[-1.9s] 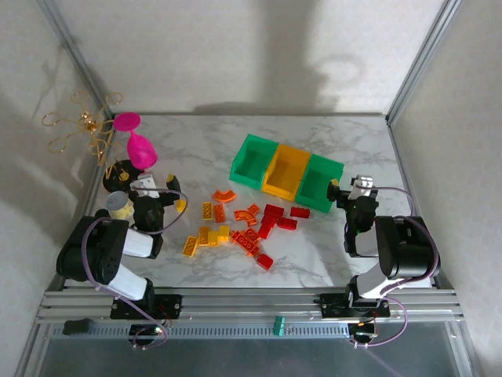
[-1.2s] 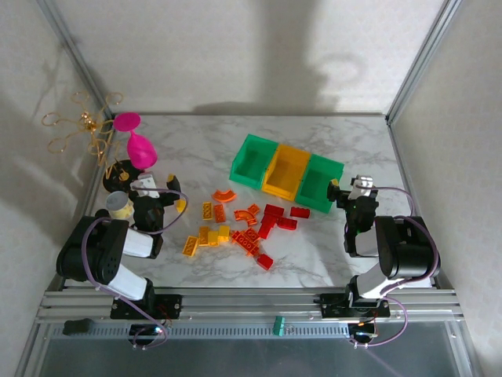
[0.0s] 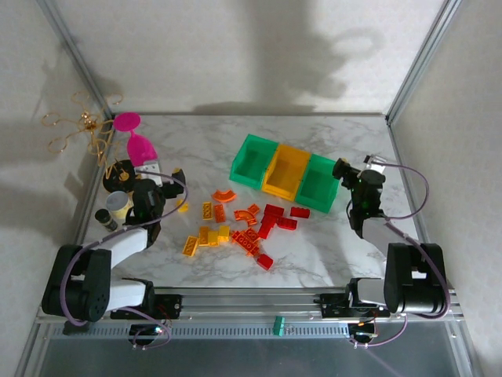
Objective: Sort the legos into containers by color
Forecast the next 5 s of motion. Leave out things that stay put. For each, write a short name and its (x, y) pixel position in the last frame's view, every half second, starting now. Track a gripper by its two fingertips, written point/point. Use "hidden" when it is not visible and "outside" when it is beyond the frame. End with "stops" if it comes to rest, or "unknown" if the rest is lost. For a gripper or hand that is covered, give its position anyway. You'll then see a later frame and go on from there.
yellow rectangular lego brick: (207, 210) (207, 210) hidden hidden hidden hidden hidden hidden hidden (257, 159) (257, 159)
robot's left gripper: (149, 174)/(176, 170) (153, 179)/(177, 171) (164, 196)/(185, 185) (184, 209)/(208, 202) (195, 212)/(212, 210) (202, 212)/(211, 211) (204, 200)/(211, 199) (233, 163)/(241, 162) (249, 155)/(261, 155) (244, 156)/(258, 157) (209, 182)/(226, 181)
robot's right gripper: (344, 161)/(369, 171) (343, 166)/(364, 182) (311, 174)/(334, 185) (270, 199)/(295, 201) (261, 204)/(285, 206) (260, 205)/(284, 207) (258, 197)/(282, 199) (283, 176)/(307, 184) (288, 174)/(311, 182) (282, 176)/(304, 182) (260, 190)/(282, 191)

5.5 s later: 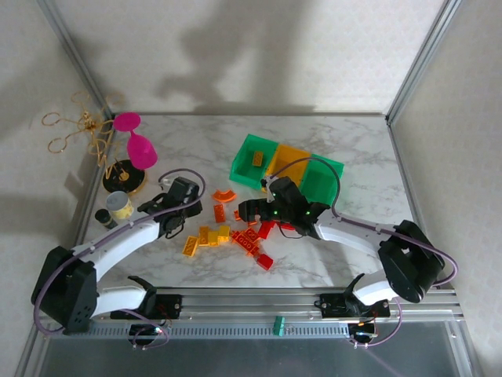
small rounded yellow lego piece: hidden hidden (182, 206) hidden hidden hidden hidden (249, 174) stops
robot's left gripper: (174, 207)/(192, 200) (170, 209)/(187, 203) (177, 207)/(189, 203) (184, 203)/(193, 201) (215, 177)/(223, 176) (241, 160)/(248, 159) (250, 155)/(263, 155) (229, 164)/(244, 164) (204, 216)/(220, 215) (206, 239)/(220, 239) (208, 241)/(219, 240)
robot's right gripper: (241, 209)/(264, 206) (241, 208)/(264, 205) (242, 207)/(265, 205) (242, 207)/(265, 205) (258, 189)/(281, 190) (277, 184)/(300, 190) (278, 183)/(301, 189) (271, 189)/(294, 192) (255, 215)/(278, 213) (258, 224)/(281, 224) (258, 223)/(281, 224)

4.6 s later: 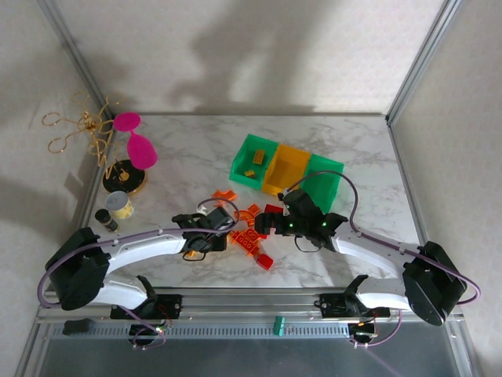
robot's left gripper: (206, 240)/(220, 240) (208, 240)/(218, 240) (209, 218)/(219, 217) (242, 168)/(251, 168) (248, 152)/(261, 153) (220, 173)/(234, 172) (213, 224)/(228, 223) (216, 228)/(230, 228) (218, 228)/(228, 228) (220, 214)/(230, 213) (230, 196)/(239, 196)
robot's right gripper: (258, 224)/(281, 224) (258, 223)/(281, 224) (258, 216)/(282, 216) (281, 189)/(305, 196) (283, 187)/(307, 193) (270, 197)/(294, 199) (262, 220)/(285, 220) (262, 219)/(285, 220) (263, 219)/(286, 219) (270, 207)/(293, 209) (276, 199)/(299, 203)

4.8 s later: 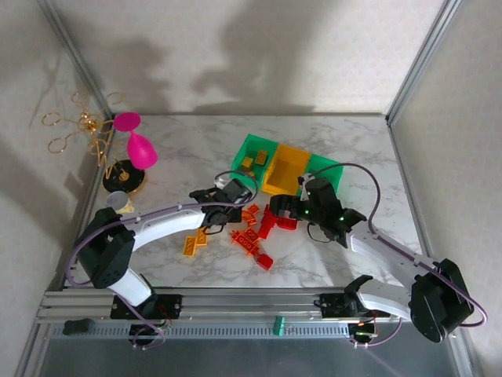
robot's left gripper: (224, 209)/(233, 209) (238, 167)/(247, 166) (246, 154)/(258, 153) (214, 178)/(228, 177) (196, 226)/(211, 224) (196, 228)/(211, 227) (197, 228)/(211, 228) (200, 228)/(209, 228) (213, 195)/(222, 194) (251, 145)/(259, 145) (246, 146)/(260, 145)
robot's right gripper: (273, 202)/(295, 205) (283, 192)/(305, 197) (280, 182)/(303, 186) (266, 195)/(288, 195) (253, 224)/(275, 223) (251, 224)/(272, 223) (251, 224)/(272, 223) (250, 224)/(272, 223) (266, 204)/(287, 207) (283, 186)/(304, 194) (283, 185)/(304, 191)

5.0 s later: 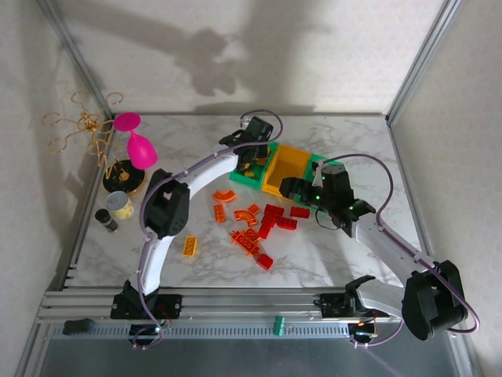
yellow rectangular lego brick: (190, 246) (190, 246) (190, 246) hidden hidden hidden hidden hidden (251, 159) stops
robot's left gripper: (247, 146)/(261, 145) (214, 184)/(232, 183) (178, 233)/(199, 227) (183, 248)/(203, 243) (191, 247)/(201, 246) (212, 211)/(220, 210) (240, 165)/(248, 164) (244, 153)/(256, 153) (229, 156)/(244, 154) (185, 194)/(204, 188) (163, 211)/(185, 198)
robot's right gripper: (283, 185)/(304, 191) (264, 201)/(285, 201) (245, 225)/(266, 220) (244, 225)/(265, 222) (244, 225)/(266, 222) (254, 210)/(276, 210) (274, 195)/(296, 200) (277, 193)/(300, 196) (260, 203)/(285, 201) (232, 206)/(257, 197) (219, 202)/(244, 196)

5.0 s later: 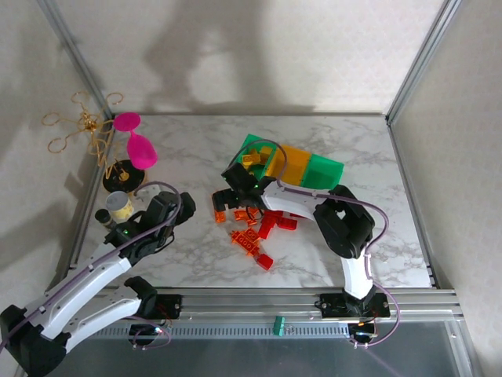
orange curved lego piece: (224, 196) (224, 196) (224, 196) (224, 196) (224, 196) (229, 180) (262, 179) (282, 178) hidden (278, 181) (278, 181)
robot's left gripper: (163, 211)/(185, 198) (154, 219)/(176, 202) (152, 222)/(173, 204) (151, 223)/(173, 204) (151, 224)/(173, 205) (157, 220)/(180, 202) (184, 210)/(208, 199) (190, 205)/(215, 195) (173, 214)/(197, 200) (165, 225)/(188, 208) (162, 226)/(185, 210)
robot's right gripper: (219, 202)/(244, 196) (213, 197)/(228, 190) (209, 195)/(217, 190) (210, 199)/(215, 195) (212, 194)/(212, 194) (216, 176)/(216, 176) (279, 165)/(279, 165) (274, 159)/(281, 158) (227, 193)/(239, 189) (214, 208)/(229, 203) (213, 213)/(225, 208)

